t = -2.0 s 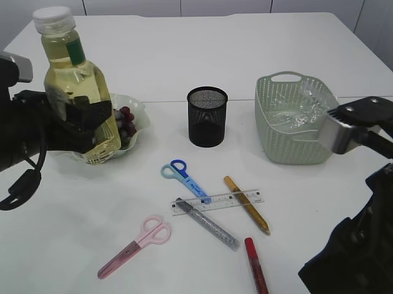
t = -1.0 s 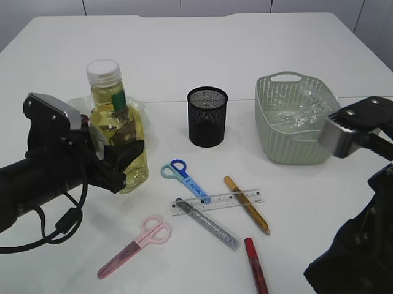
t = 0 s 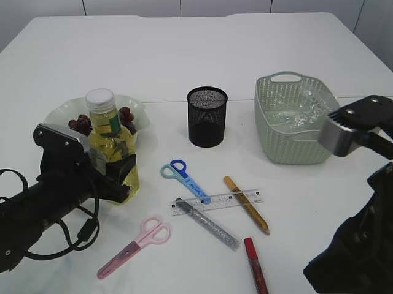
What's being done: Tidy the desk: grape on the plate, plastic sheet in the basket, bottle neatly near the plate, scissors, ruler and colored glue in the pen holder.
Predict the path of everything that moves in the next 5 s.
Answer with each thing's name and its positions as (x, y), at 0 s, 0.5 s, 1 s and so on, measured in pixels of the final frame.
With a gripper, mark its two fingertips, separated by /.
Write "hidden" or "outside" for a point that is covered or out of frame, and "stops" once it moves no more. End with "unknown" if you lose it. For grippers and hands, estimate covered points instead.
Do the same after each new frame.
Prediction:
robot's left gripper: (111, 156)/(132, 163) (104, 152)/(131, 162) (101, 144)/(132, 155) (93, 103)/(126, 115) (69, 48)/(107, 61) (2, 32)/(41, 32) outside/(16, 110) outside/(8, 199) (76, 210)/(96, 227) (116, 213)/(136, 229) (126, 233)/(143, 251)
robot's right gripper: (316, 282)/(344, 246) (316, 281)/(343, 245) (316, 281)/(343, 245) (316, 281)/(343, 245) (316, 281)/(343, 245) (313, 281)/(341, 246) (303, 278)/(332, 250) (287, 226)/(321, 212) (309, 234)/(345, 221) stops

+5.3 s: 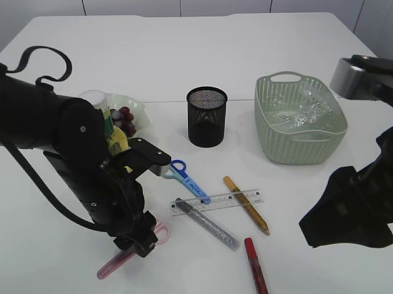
pink scissors: (137, 246) (137, 246) (137, 246) (137, 246) (137, 246) (136, 247) (138, 242) (150, 210) (172, 155) (213, 157) (259, 183)
clear plastic ruler: (217, 202) (217, 202) (217, 202) (217, 202) (217, 202) (217, 202) (217, 202) (217, 202) (217, 202) (213, 203) (208, 204)
robot's left gripper: (131, 234)/(148, 252) (137, 229)/(153, 246) (138, 233)/(154, 250) (137, 237)/(153, 253) (131, 247)/(139, 258) (127, 252)/(135, 262) (129, 253)/(133, 259) (139, 223)/(144, 228) (165, 164)/(170, 168) (192, 96)/(196, 97) (194, 109)/(198, 110)

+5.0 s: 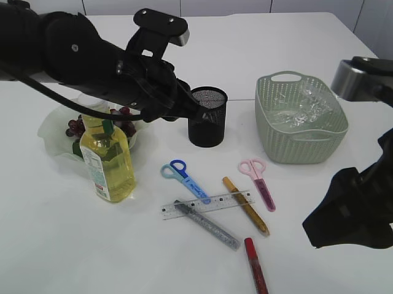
robot's left gripper: (195, 108)/(198, 109) (189, 127)/(193, 129) (157, 116)/(161, 118) (48, 100)/(60, 103) outside outside stops
robot's right gripper: (313, 235)/(349, 221) (309, 222)/(345, 209) (319, 197)/(356, 184) (270, 173)/(304, 162) (270, 174)/(296, 167) (257, 177)/(278, 172) (249, 184)/(269, 179) (246, 185)/(266, 180) (251, 183)/(271, 179) (255, 188)/(268, 185) (258, 187)/(265, 185)

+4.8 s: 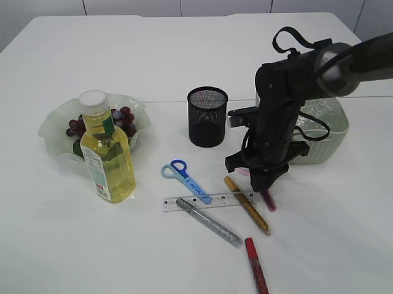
pink scissors: (259, 183) (256, 177) (238, 156) (212, 106) (210, 62) (207, 76) (205, 108) (204, 114) (203, 113) (203, 113) hidden
robot's right gripper: (258, 187)/(265, 185) (257, 175)/(264, 173) (238, 163)/(245, 161) (215, 107)/(222, 106) (213, 64)/(220, 63) (206, 82)/(212, 81) (203, 86)/(214, 85) (194, 80)/(211, 78) (202, 97)/(223, 94) (198, 140)/(220, 133) (180, 151)/(202, 145)

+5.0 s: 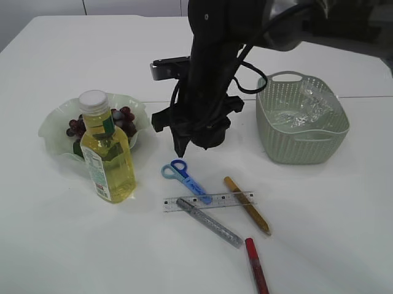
blue scissors: (185, 181) (185, 181) (185, 181) (185, 181) (185, 181) (186, 179) (178, 167) (174, 150) (179, 111) (197, 110) (219, 107)
robot's right gripper: (182, 150)/(203, 144) (171, 165)/(191, 158) (177, 179)/(193, 170) (182, 187)/(197, 177) (183, 185)/(198, 175) (186, 184)/(195, 178) (183, 177)/(188, 173) (171, 156)/(177, 153) (180, 109)/(187, 107) (192, 95)/(200, 93) (221, 123)/(229, 120)

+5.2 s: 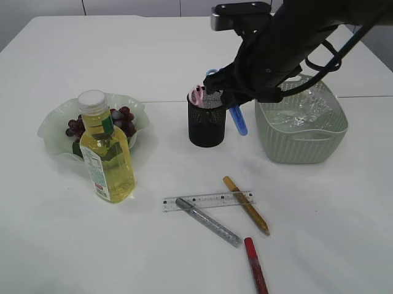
blue scissors: (228, 100) (220, 62) (212, 61) (210, 75) (208, 117) (208, 117) (208, 117) hidden (208, 117) hidden hidden
robot's right gripper: (230, 102)/(237, 100) (220, 67)/(227, 66) (212, 63)/(219, 62) (210, 74)/(217, 73) (206, 78)/(221, 76) (228, 63)/(247, 60) (226, 136)/(235, 120) (219, 176)/(223, 159) (214, 196)/(214, 176) (214, 207)/(215, 187) (215, 212)/(216, 192)

